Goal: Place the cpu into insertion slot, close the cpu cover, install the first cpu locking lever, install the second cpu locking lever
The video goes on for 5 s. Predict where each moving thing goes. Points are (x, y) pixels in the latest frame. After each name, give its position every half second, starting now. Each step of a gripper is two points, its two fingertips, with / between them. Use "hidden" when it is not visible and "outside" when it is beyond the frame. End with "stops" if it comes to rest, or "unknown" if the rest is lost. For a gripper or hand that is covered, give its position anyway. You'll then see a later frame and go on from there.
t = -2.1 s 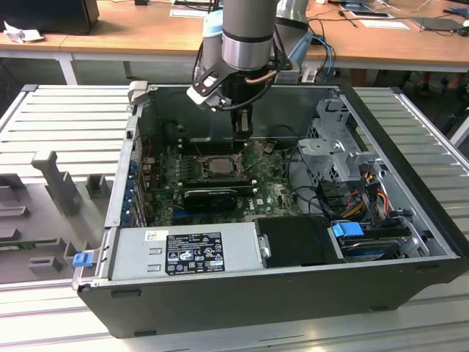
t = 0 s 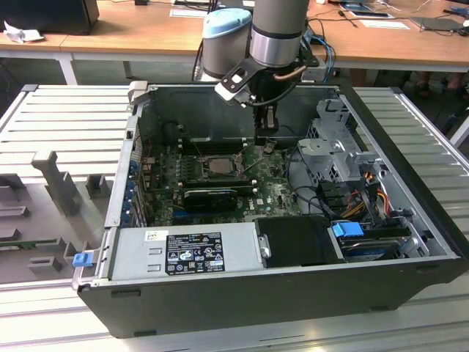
metal CPU socket cover: (251, 156) (251, 156) (251, 156) (251, 156) (251, 156) (250, 156) (248, 155) (247, 154) (244, 154) (241, 153) (238, 153)
gripper: (260, 146)/(260, 146) (264, 145)/(264, 145) (268, 146)/(268, 146) (271, 150)/(271, 150) (271, 151)/(271, 150) (272, 154)/(272, 153) (267, 152)/(267, 152) (261, 153)/(261, 152) (257, 153)/(257, 153) (253, 153)/(253, 153) (250, 153)/(250, 153)

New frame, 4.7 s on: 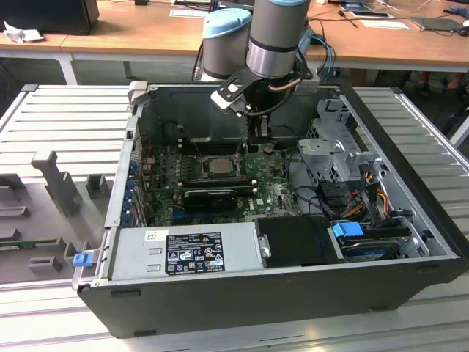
metal CPU socket cover: (240, 153) (236, 153) (230, 157) (221, 165) stops
gripper: (252, 153)/(252, 153) (247, 153)/(247, 153) (242, 154)/(242, 154) (240, 158)/(240, 158) (229, 159)/(229, 159) (221, 160)/(221, 159) (220, 160)/(220, 159) (220, 159)/(220, 158) (220, 154)/(220, 154) (220, 150)/(220, 150) (221, 145)/(221, 145)

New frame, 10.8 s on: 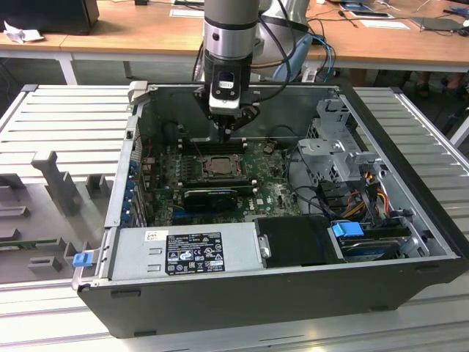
gripper: (224, 142)/(224, 142) (224, 142)/(223, 142) (223, 142)/(223, 142) (223, 142)/(223, 142) (223, 142)/(223, 142) (223, 143)/(223, 143) (223, 143)/(222, 143) (222, 143)/(222, 143) (220, 143)/(220, 143) (214, 144)/(214, 144) (211, 144)/(210, 144)

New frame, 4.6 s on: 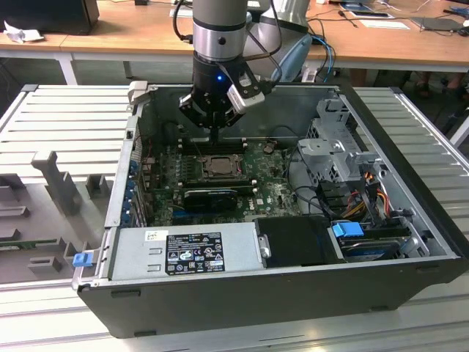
metal CPU locking lever: (195, 146) (195, 146) (195, 146) (195, 146) (195, 146) (195, 146) (195, 146) (195, 146) (198, 145) (203, 145) (210, 146)
gripper: (213, 144)/(213, 144) (210, 144)/(209, 144) (197, 145)/(197, 145) (188, 146)/(187, 147) (184, 147)/(183, 147) (183, 145)/(182, 145) (183, 143)/(182, 143) (183, 140)/(183, 140) (189, 140)/(188, 140) (196, 140)/(195, 140) (204, 140)/(204, 140)

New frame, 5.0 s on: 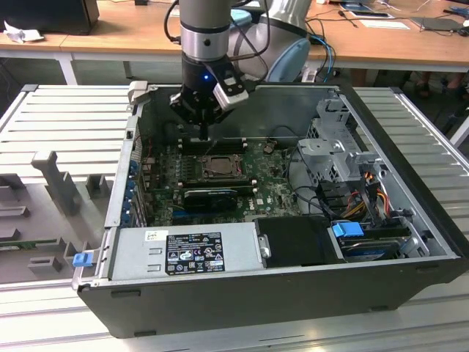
metal CPU locking lever: (210, 146) (213, 147) (215, 148) (217, 149) (217, 149) (217, 149) (217, 149) (218, 150) stops
gripper: (204, 140)/(204, 140) (210, 139)/(210, 139) (211, 138)/(211, 138) (213, 141)/(213, 141) (217, 144)/(217, 144) (217, 146)/(217, 146) (218, 146)/(218, 146) (220, 147)/(220, 147) (223, 147)/(222, 147) stops

